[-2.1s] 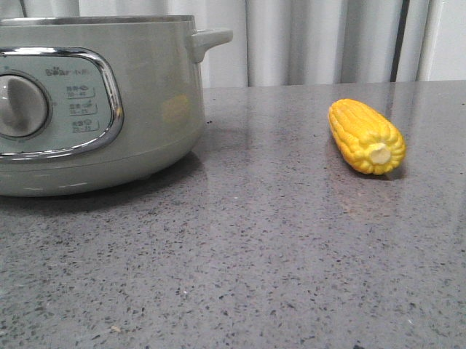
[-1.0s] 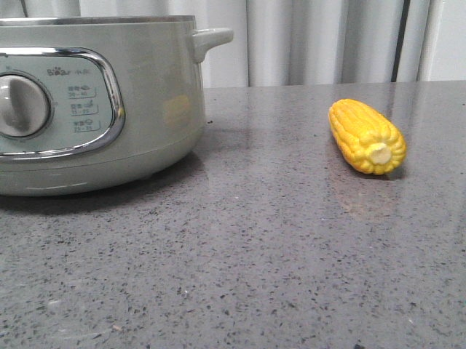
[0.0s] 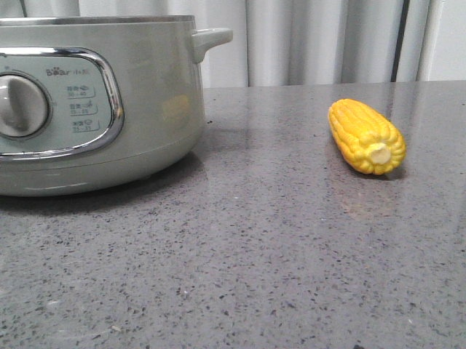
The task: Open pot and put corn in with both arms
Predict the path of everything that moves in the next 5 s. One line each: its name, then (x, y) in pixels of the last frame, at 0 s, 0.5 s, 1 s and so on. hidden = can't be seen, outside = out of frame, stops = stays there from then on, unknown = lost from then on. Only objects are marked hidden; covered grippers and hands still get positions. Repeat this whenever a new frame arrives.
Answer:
yellow corn cob: (366, 137) (366, 137) (366, 137) (355, 93) (338, 20) hidden hidden hidden hidden hidden hidden

